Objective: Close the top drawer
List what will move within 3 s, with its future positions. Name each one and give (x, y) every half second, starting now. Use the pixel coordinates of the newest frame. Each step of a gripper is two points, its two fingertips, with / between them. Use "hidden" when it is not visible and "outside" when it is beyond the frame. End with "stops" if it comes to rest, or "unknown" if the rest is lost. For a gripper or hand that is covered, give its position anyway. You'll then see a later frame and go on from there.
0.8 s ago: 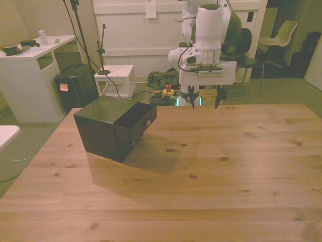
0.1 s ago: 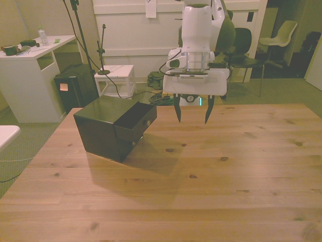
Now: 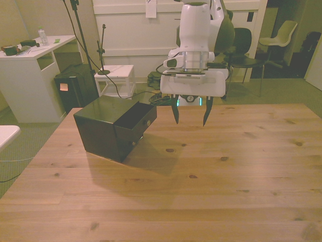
black top drawer with round knob: (126, 119) (126, 119) (126, 119) (126, 119) (124, 118) (117, 117) (111, 115)
robot gripper: (177, 124)/(203, 126) (155, 126)/(180, 132) (154, 125)/(171, 129) (152, 123)/(163, 126) (148, 121)/(154, 123) (141, 118)/(145, 119) (133, 114)/(135, 115)

